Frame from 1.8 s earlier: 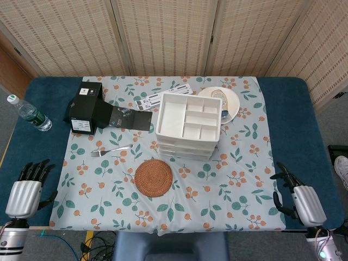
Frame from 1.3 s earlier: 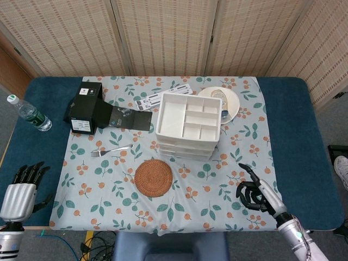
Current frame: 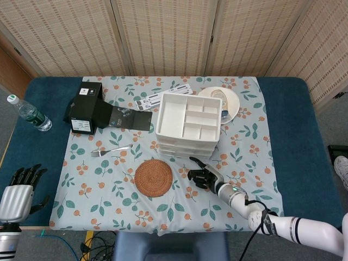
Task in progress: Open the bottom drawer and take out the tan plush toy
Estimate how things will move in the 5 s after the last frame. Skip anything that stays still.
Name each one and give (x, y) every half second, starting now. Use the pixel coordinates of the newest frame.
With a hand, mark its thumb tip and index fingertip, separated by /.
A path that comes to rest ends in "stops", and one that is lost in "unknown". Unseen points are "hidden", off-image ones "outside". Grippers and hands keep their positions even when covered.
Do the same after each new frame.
right robot hand: (190, 179)/(190, 158) (180, 178)/(181, 158) (176, 176)/(178, 156) (174, 175)/(176, 155) (173, 175)/(176, 155) (172, 176)/(175, 155) (172, 181)/(173, 160) (174, 192)/(173, 167) (188, 189)/(186, 160) (191, 181)/(190, 156) (189, 184)/(189, 159)

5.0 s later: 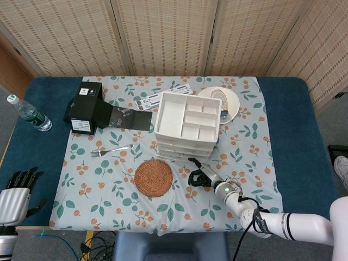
clear plastic drawer: (184, 148) (183, 154) (182, 160) (181, 166) stops
tan plush toy: hidden (194, 157) (192, 163) (192, 167) (192, 169) (192, 169) (192, 169) (192, 169) (192, 169) (191, 169) (189, 170)
round woven coaster: (153, 178) (151, 185) (150, 190) stops
right robot hand: (189, 184)/(189, 159) (192, 191)/(189, 168) (192, 200)/(186, 176) (193, 206)/(187, 181) (197, 202)/(192, 174) (203, 193)/(200, 165) (200, 190)/(198, 164) (194, 192)/(191, 167) (193, 186)/(192, 164) (192, 185)/(192, 163) (186, 187)/(186, 164)

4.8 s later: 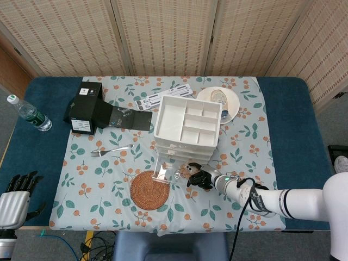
left robot hand: (45, 203)/(43, 176) (44, 202)/(42, 176) (45, 202)/(43, 176) (45, 203)/(43, 176) (43, 204)/(41, 178) (46, 202)/(43, 176) (44, 203)/(42, 177) (43, 203)/(40, 177) (42, 204)/(39, 177) (40, 204)/(36, 178) (39, 205)/(36, 179)
right robot hand: (188, 186)/(189, 164) (182, 188)/(182, 165) (192, 188)/(192, 165) (185, 187)/(186, 165) (181, 190)/(180, 167) (190, 180)/(182, 155) (188, 183)/(175, 158) (184, 179)/(170, 159) (182, 179)/(171, 164) (182, 178)/(173, 166) (182, 178)/(176, 167)

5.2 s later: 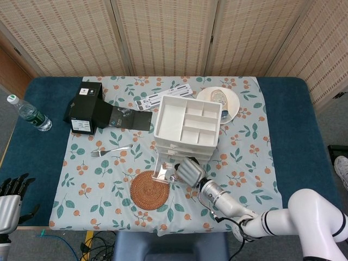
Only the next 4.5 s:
tan plush toy: (184, 172) (184, 172) (184, 172) (185, 171) (191, 175) (199, 185) (192, 192) stops
left robot hand: (39, 205)/(35, 179) (38, 205)/(34, 179) (39, 204)/(35, 179) (40, 203)/(37, 177) (42, 201)/(39, 176) (44, 201)/(41, 175) (43, 202)/(40, 176) (42, 202)/(39, 176) (44, 200)/(41, 174) (46, 198)/(43, 172)
right robot hand: (182, 177)/(177, 167) (182, 177)/(178, 168) (182, 176)/(178, 167) (183, 176)/(178, 166) (190, 179)/(185, 169) (198, 187)/(194, 178) (191, 195)/(186, 186) (192, 196)/(182, 182) (217, 191)/(202, 168) (247, 184)/(230, 159)

